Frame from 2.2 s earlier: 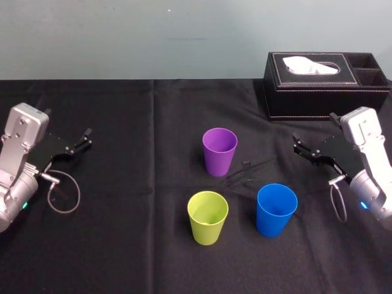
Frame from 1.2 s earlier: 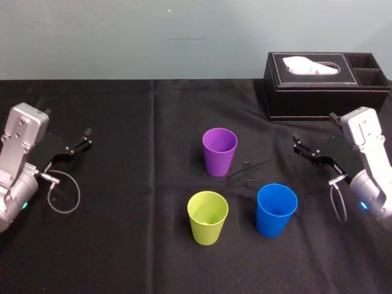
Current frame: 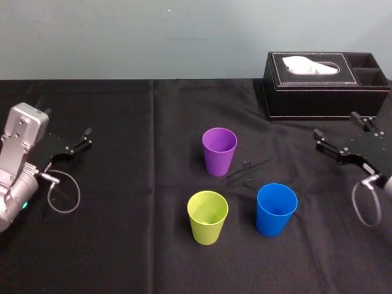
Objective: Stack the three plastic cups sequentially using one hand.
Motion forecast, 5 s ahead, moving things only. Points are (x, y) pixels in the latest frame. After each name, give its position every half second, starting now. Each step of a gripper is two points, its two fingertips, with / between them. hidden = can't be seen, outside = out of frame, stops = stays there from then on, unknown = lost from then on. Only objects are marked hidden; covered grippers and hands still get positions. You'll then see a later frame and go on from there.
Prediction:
blue plastic cup: (276, 209) (276, 209) (276, 209) (276, 209) (276, 209) (276, 209) (276, 209) (275, 209) (275, 209) (276, 208) (274, 198)
robot's right gripper: (315, 132)/(349, 117) (332, 164)/(360, 143) (327, 202)/(350, 175) (302, 223)/(322, 193) (286, 229)/(305, 199) (276, 227)/(294, 197) (265, 225)/(284, 195) (263, 222)/(282, 193) (265, 218)/(280, 196) (266, 217)/(279, 196) (268, 207)/(283, 185)

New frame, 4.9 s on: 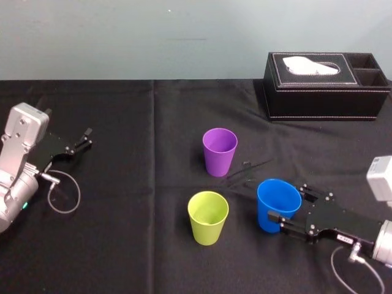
blue plastic cup: (277, 205) (262, 174) (246, 144) (230, 113) (227, 117) (224, 123) (220, 128) (218, 135) (218, 140) (218, 145) (218, 146)
robot's right gripper: (268, 213)/(282, 191) (269, 164)/(283, 143) (243, 129)/(258, 109) (220, 118)/(236, 100) (217, 120)/(232, 103) (214, 127)/(230, 110) (210, 132)/(225, 115) (208, 138)/(223, 121) (208, 137)/(223, 120) (206, 140)/(227, 117) (208, 141)/(228, 117)

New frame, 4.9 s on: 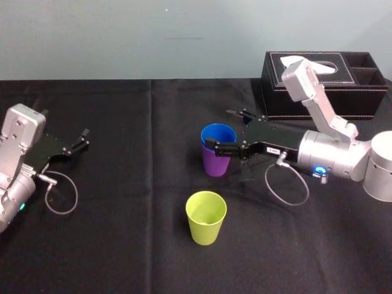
robot's right gripper: (207, 140)/(227, 117) (236, 164)/(252, 133) (254, 221)/(262, 184) (236, 246)/(242, 208) (221, 249)/(227, 212) (212, 244)/(218, 208) (205, 238)/(213, 203) (197, 235)/(205, 200) (198, 231)/(204, 203) (198, 230)/(204, 204) (199, 227)/(205, 201)

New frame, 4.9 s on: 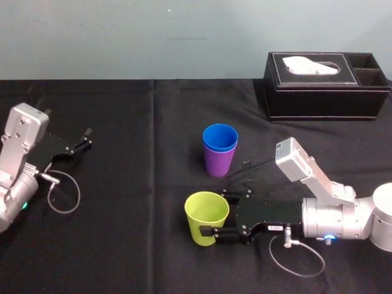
green plastic cup: (206, 217) (215, 197) (228, 155) (231, 123) (227, 113) (223, 111) (221, 115) (220, 120) (219, 125) (218, 132) (217, 139)
robot's right gripper: (198, 229)/(205, 203) (206, 210)/(214, 183) (218, 169)/(229, 142) (221, 129)/(233, 107) (216, 119)/(230, 100) (212, 116)/(226, 98) (211, 116)/(225, 99) (211, 118)/(224, 102) (210, 130)/(223, 113) (210, 130)/(223, 113) (208, 133)/(226, 110)

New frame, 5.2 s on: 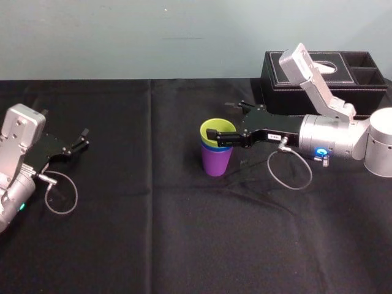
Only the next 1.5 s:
robot's right gripper: (208, 133)/(226, 110) (222, 121)/(242, 98) (267, 118)/(292, 96) (284, 142)/(310, 122)

